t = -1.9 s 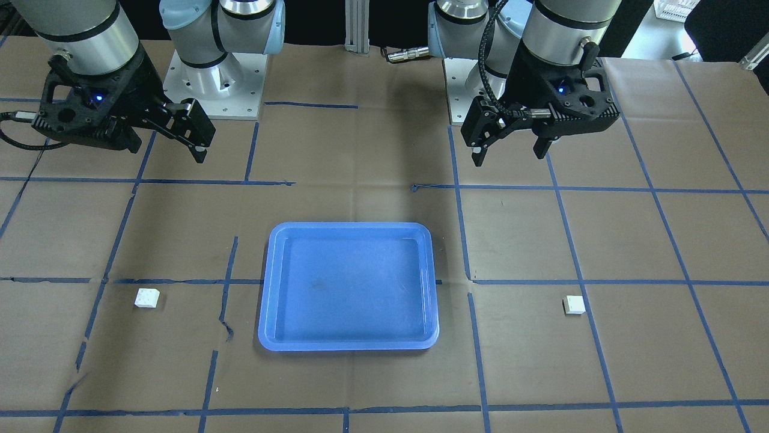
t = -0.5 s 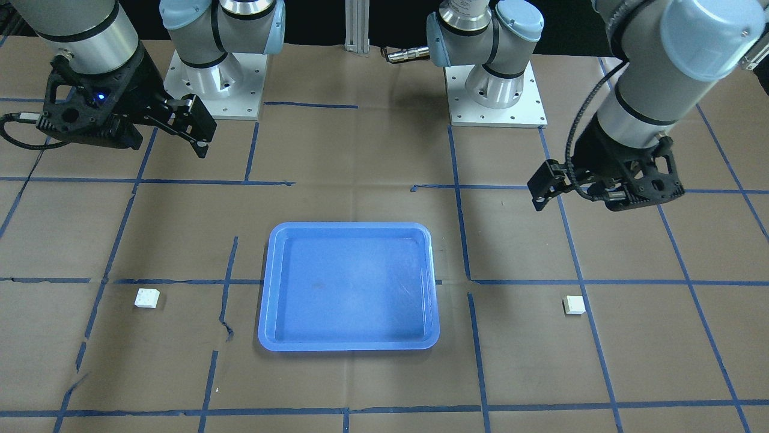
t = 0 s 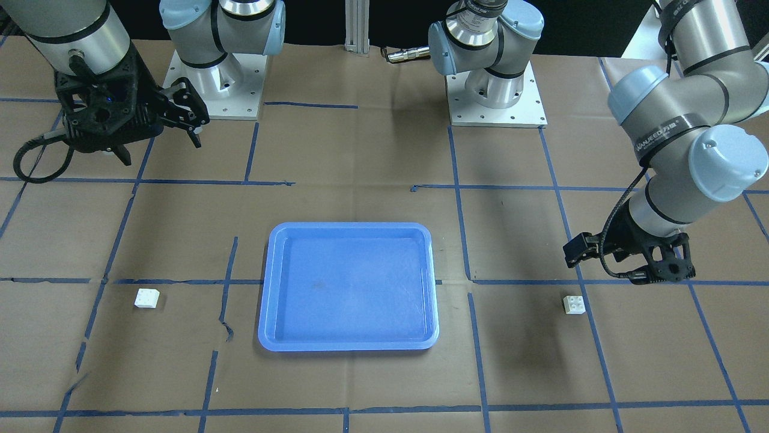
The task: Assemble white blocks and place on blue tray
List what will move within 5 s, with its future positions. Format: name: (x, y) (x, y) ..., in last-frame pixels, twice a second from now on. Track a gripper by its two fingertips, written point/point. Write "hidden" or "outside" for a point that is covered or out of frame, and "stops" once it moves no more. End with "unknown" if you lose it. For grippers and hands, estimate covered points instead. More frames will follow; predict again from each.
small white block: (574, 306) (574, 306) (574, 306) (574, 306) (531, 310) (483, 311) (436, 296) (389, 282) (362, 274) stops
robot's left gripper: (611, 257)/(567, 262) (596, 288)/(557, 293) (594, 300)/(558, 304) (582, 305)/(567, 306) (568, 312)/(551, 309) (481, 315)/(468, 303) (393, 289)/(390, 274) (365, 277)/(365, 263) (361, 283)/(362, 268) (360, 291)/(362, 262) (361, 289)/(362, 251)
robot's right gripper: (195, 144)/(132, 160) (127, 152)/(73, 193) (67, 202)/(29, 255) (94, 235)/(68, 288) (127, 243)/(107, 290) (146, 254)/(135, 297) (143, 266)/(131, 308) (151, 268)/(139, 311) (153, 269)/(142, 310) (155, 274)/(146, 306) (154, 282)/(149, 299)

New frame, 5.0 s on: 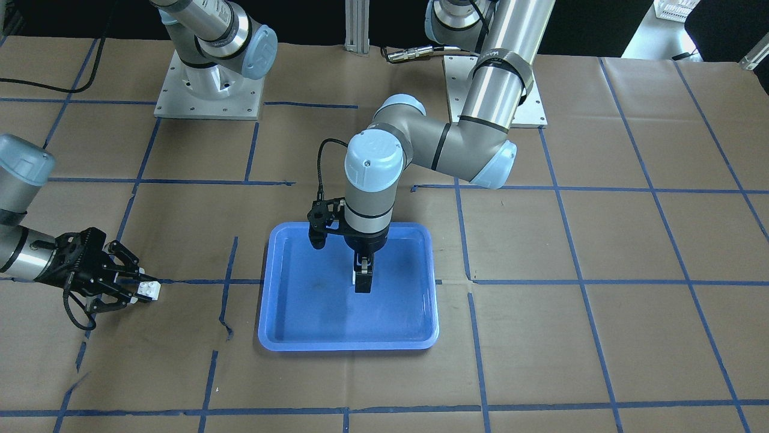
small white block: (149, 290) (150, 289) (168, 288) (231, 286) (288, 285) (326, 287) (336, 284) (340, 280) stops
robot's left gripper: (361, 289)/(362, 252) (369, 264)/(367, 221) (388, 203)/(381, 159) (437, 178)/(410, 138) (497, 183)/(455, 147) (521, 181)/(469, 151) (528, 177)/(469, 159) (541, 163)/(479, 157) (545, 151)/(485, 153) (552, 148)/(493, 150) (551, 149)/(492, 151)
robot's right gripper: (154, 282)/(149, 299) (149, 283)/(143, 300) (170, 280)/(164, 297) (233, 277)/(229, 295) (299, 280)/(295, 297) (334, 282)/(332, 298) (341, 279)/(339, 294) (343, 273)/(341, 289) (344, 272)/(342, 287) stops

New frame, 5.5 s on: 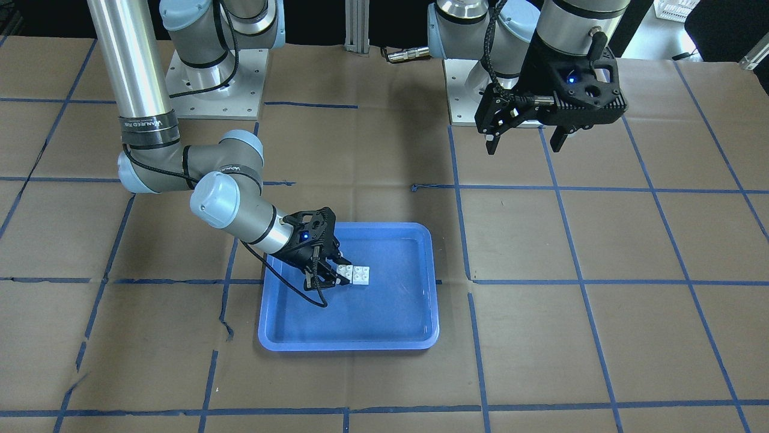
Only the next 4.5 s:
robot's right gripper: (348, 267)/(346, 282) (348, 266)/(347, 281) (349, 266)/(348, 281) (351, 262)/(348, 283) (350, 259)/(347, 286) (347, 249)/(334, 290) (311, 226)/(279, 266) (262, 198)/(209, 222) (205, 136)/(142, 140) (208, 115)/(146, 110)

